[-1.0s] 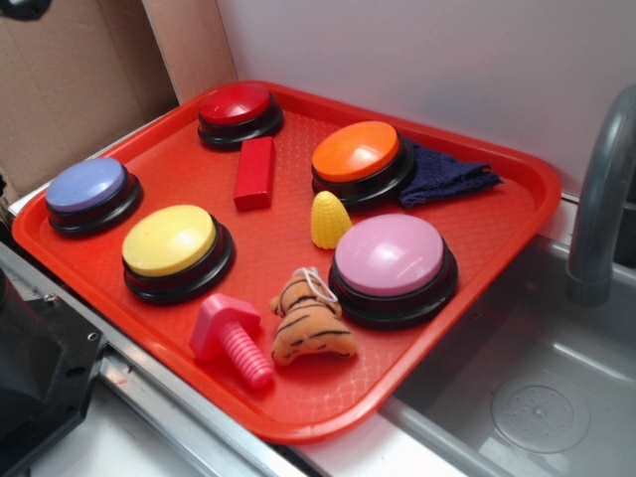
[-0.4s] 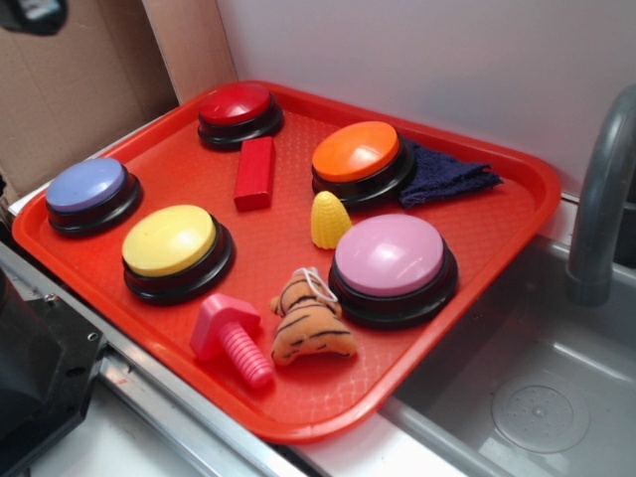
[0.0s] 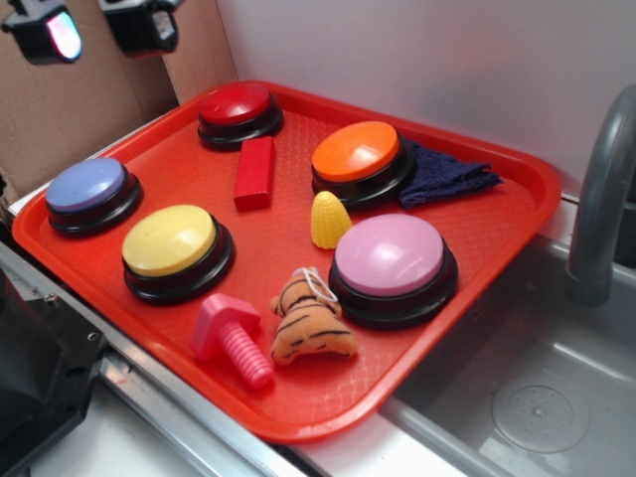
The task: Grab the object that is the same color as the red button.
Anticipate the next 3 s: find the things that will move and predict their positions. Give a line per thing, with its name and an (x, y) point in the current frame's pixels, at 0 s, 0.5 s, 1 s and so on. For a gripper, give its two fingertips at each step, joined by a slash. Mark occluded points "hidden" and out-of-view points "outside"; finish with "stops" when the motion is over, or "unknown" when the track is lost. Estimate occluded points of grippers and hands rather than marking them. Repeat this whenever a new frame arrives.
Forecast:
red rectangular block: (255, 173) (255, 173) (255, 173) (255, 174) (252, 175) (232, 163) (196, 123)
robot's right gripper: (76, 69)/(152, 61) (150, 113)/(224, 97) (212, 153)/(277, 132) (244, 172)/(305, 153) (253, 172)/(302, 157) (231, 146)/(282, 135) (181, 76)/(228, 76)

